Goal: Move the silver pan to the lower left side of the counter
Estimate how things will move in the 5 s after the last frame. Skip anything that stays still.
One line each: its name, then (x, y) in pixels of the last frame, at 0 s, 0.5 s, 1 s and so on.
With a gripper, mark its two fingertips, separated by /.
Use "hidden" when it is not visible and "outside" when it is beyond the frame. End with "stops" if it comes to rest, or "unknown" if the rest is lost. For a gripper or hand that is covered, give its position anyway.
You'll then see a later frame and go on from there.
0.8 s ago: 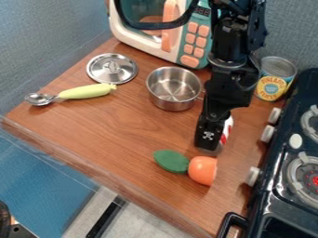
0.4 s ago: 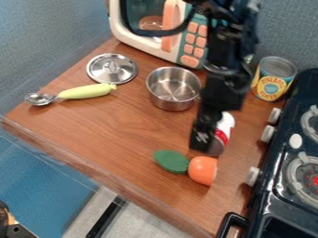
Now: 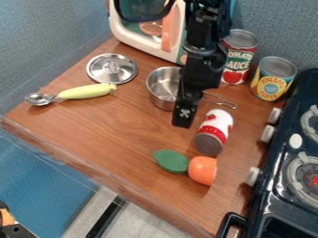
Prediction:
silver pan: (175, 89) (175, 89) (175, 89) (173, 90) (166, 90) (144, 79) (111, 97) (95, 124) (92, 121) (91, 121) (90, 122)
black robot gripper: (182, 127)/(192, 108) (171, 101)/(179, 85) (168, 111)/(176, 91) (168, 116)/(174, 100) (164, 112)/(168, 101) (143, 100)/(146, 91) (105, 118)/(108, 109) (87, 148)/(91, 136) (88, 151)/(91, 135) (89, 149)/(94, 130) (91, 146)/(97, 125)

